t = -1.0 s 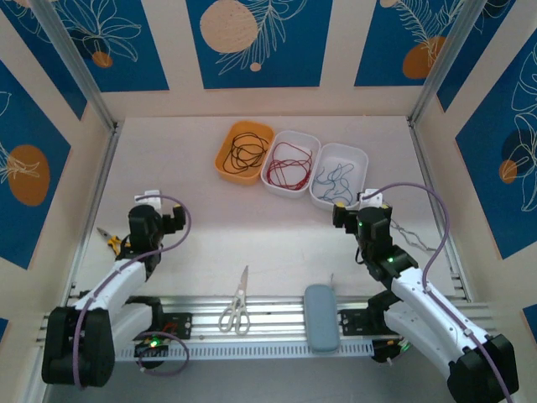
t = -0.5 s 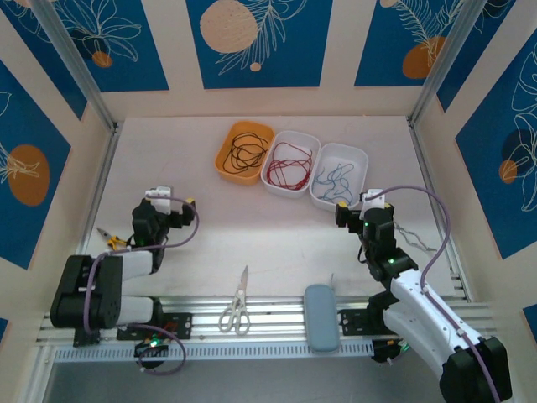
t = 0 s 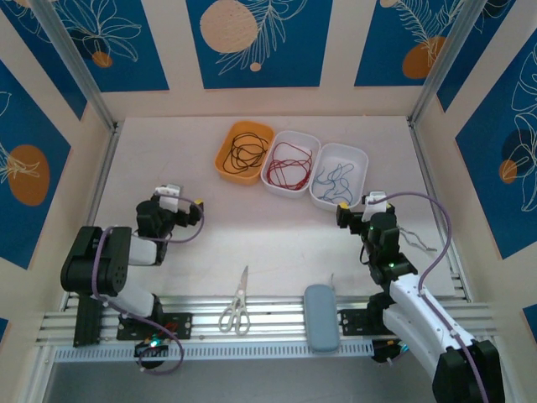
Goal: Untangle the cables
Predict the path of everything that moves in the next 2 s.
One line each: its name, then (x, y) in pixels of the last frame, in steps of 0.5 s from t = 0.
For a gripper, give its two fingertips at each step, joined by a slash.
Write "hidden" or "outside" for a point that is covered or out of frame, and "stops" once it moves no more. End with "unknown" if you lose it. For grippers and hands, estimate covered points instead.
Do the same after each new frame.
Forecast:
robot's right gripper: (346, 204)/(378, 204) (346, 201)/(375, 201) (339, 196)/(367, 194) (339, 188)/(366, 186) (339, 188)/(365, 187)

